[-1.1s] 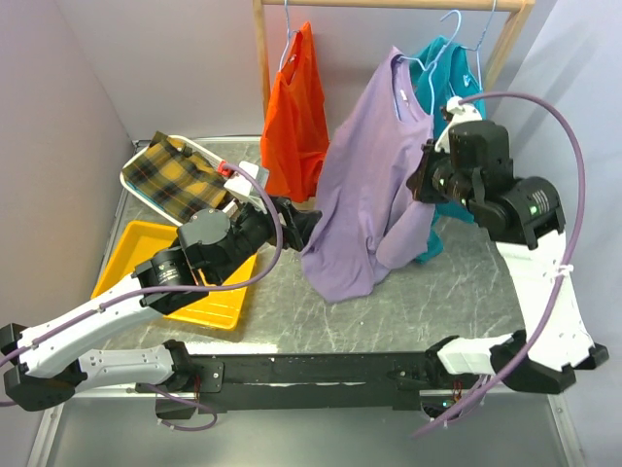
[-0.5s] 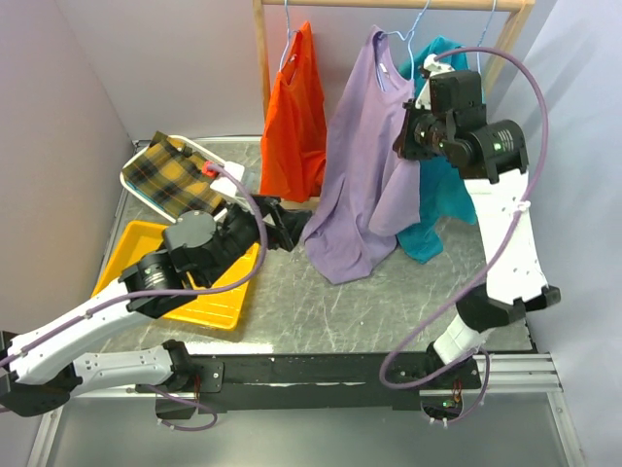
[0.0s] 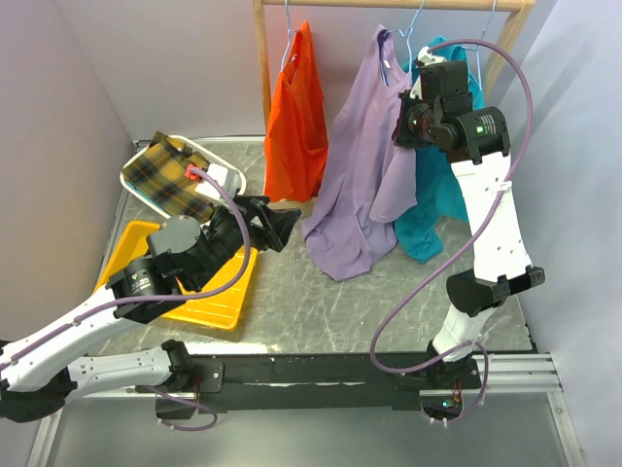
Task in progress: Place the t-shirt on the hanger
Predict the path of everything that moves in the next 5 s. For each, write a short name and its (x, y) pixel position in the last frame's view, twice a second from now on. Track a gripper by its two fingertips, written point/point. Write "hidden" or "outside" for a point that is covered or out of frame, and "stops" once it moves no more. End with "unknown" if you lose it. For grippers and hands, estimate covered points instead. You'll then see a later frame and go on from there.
purple t-shirt: (363, 163) (361, 163) (368, 161) (377, 160) (377, 160) (381, 158) (384, 148) (389, 128) (387, 120) (386, 125) (385, 127)
teal t-shirt: (439, 148) (439, 148) (441, 147) (444, 145) (445, 144) (447, 142) (449, 142) (449, 143) (452, 143) stops
robot's left gripper: (269, 198)/(299, 209) (270, 201)/(300, 213) (268, 203)/(301, 215) (269, 215)/(302, 225) (270, 218)/(303, 227) (267, 219)/(299, 227) (269, 220)/(297, 228) (270, 219)/(298, 227) (273, 220)/(304, 228) (274, 225)/(307, 229) (275, 260)/(306, 263)
robot's right gripper: (396, 136)/(396, 136) (393, 137)/(393, 137) (397, 144)/(426, 149) (372, 244)/(397, 248) (343, 249)/(374, 255) (343, 244)/(370, 248) (348, 217)/(348, 217) (360, 130)/(360, 130) (327, 171)/(351, 181) (314, 210)/(343, 215) (345, 262)/(371, 264)

